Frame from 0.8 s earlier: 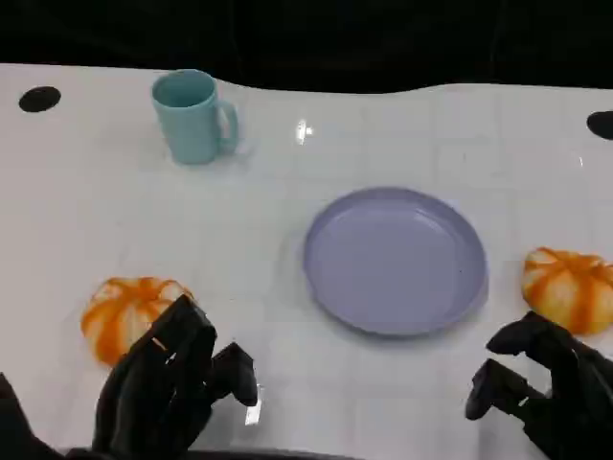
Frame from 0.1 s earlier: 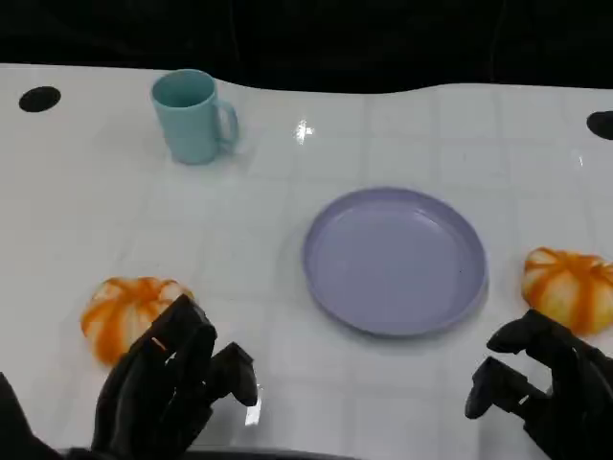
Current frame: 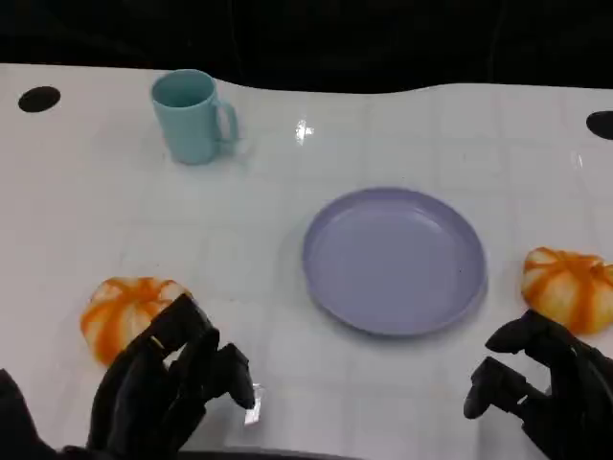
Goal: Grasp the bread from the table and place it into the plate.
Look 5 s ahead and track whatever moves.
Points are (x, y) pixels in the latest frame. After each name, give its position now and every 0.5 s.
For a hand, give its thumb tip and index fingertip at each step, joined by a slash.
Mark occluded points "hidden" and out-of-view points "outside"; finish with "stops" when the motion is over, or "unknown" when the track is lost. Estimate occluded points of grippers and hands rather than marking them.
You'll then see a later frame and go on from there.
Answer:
orange-striped bread bun: (137, 321) (137, 321) (137, 321) (137, 321) (137, 321) (139, 320) (144, 316) (146, 300) (160, 282) (190, 252) (254, 214)
left black robot hand: (248, 405)/(216, 336) (256, 378)/(278, 321) (209, 375)/(250, 283) (170, 373)/(226, 265) (157, 362)/(195, 274) (157, 347)/(173, 279) (161, 337)/(175, 279) (166, 320)/(178, 266) (185, 307)/(186, 257) (218, 281)/(213, 231) (280, 246)/(278, 192)

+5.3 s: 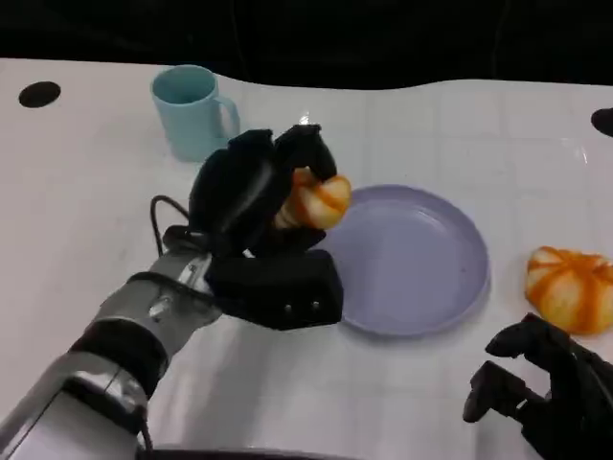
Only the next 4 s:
orange-striped bread bun: (302, 198) (363, 210) (388, 232) (394, 249) (397, 259) stops
left black robot hand: (323, 234)/(328, 177) (376, 247)/(391, 189) (396, 266)/(421, 205) (403, 271)/(428, 203) (412, 266)/(429, 191) (403, 254)/(428, 167) (377, 224)/(405, 154) (301, 311)/(285, 253) (279, 383)/(245, 321)

